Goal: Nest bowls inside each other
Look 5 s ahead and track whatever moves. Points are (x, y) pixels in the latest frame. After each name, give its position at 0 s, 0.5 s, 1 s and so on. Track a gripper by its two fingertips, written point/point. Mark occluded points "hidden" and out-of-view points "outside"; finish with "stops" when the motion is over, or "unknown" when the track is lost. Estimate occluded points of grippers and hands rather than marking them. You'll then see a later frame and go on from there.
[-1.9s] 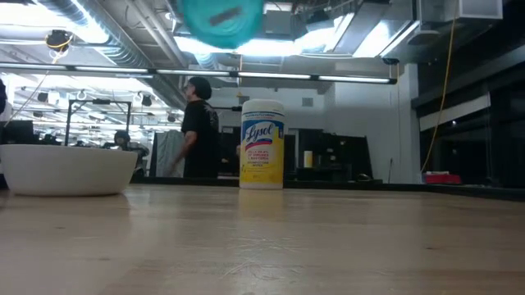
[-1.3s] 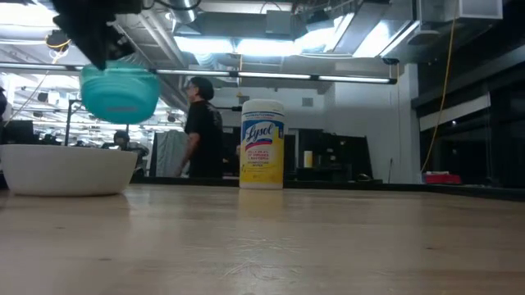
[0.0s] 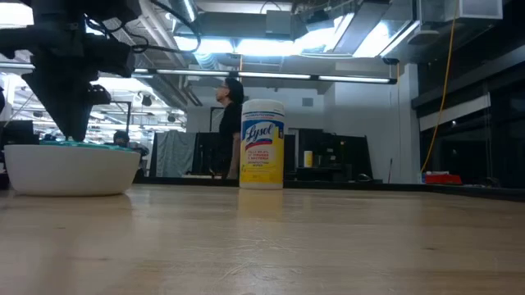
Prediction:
robot's left gripper: (81, 140)/(73, 136) outside outside outside outside outside outside outside outside outside outside

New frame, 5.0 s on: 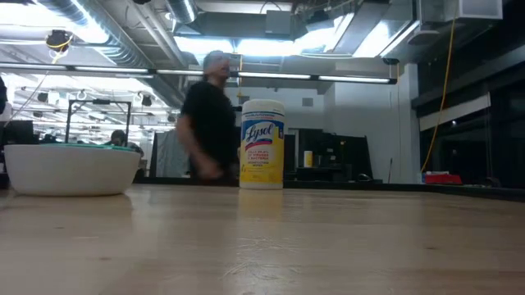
red bowl: hidden hidden hidden hidden hidden (141, 50) (82, 111) (102, 125) (87, 141) (79, 155) (84, 157)
robot's left gripper: outside outside outside outside outside (128, 26)/(127, 26) (64, 91)/(64, 91) (92, 112)/(92, 112) (64, 132)/(64, 132) (76, 141)/(75, 141) (93, 120)/(85, 120)
robot's right gripper: outside outside outside outside outside outside outside/(357, 31) (385, 31)/(375, 62) (381, 28)/(372, 57) (372, 12)/(367, 38) (374, 5)/(370, 24)

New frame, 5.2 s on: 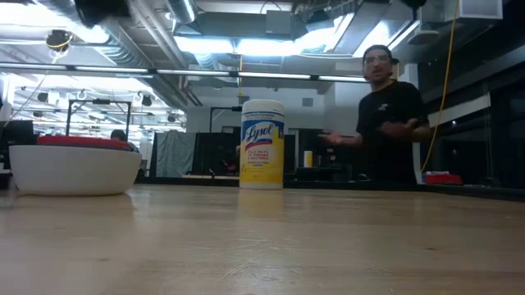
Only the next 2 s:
robot's left gripper: (135, 24)/(131, 10) outside (140, 54)/(138, 46) (143, 60)/(138, 53) (147, 81)/(145, 77)
robot's right gripper: outside outside (402, 34)/(395, 42) (414, 68)/(407, 72) (410, 89)/(406, 92)

